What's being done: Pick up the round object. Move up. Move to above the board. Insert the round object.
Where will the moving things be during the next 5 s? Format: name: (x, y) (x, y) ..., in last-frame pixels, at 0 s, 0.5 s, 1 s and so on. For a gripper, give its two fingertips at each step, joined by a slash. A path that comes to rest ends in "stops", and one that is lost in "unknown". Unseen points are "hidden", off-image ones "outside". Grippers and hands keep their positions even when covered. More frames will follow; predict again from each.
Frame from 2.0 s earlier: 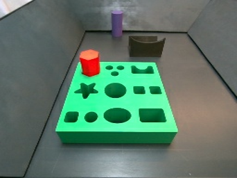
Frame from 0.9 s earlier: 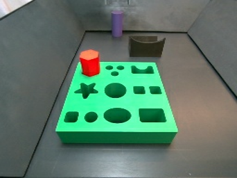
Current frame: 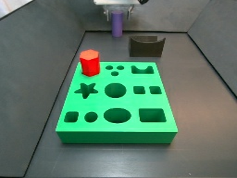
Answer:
purple cylinder: (117, 24) (118, 23) (119, 23) (120, 19) (121, 10) (123, 3) hidden hidden hidden hidden hidden
gripper: (128, 20)/(110, 20) (123, 21)/(115, 22) (123, 20)/(116, 21) (124, 16)/(116, 16) (125, 6)/(117, 7) outside outside outside outside outside outside

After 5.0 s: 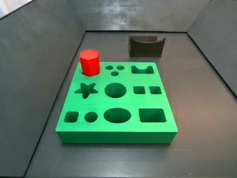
purple cylinder: hidden hidden (115, 1) (115, 12) (115, 24) (116, 37) (117, 52) (116, 57) (116, 65) (116, 71) (118, 80)
gripper: outside outside outside outside (127, 17)/(106, 17) (128, 35)/(108, 34) (128, 49)/(110, 48) (127, 52)/(109, 51) (125, 64)/(108, 63) (126, 69)/(109, 68) (127, 79)/(112, 78)

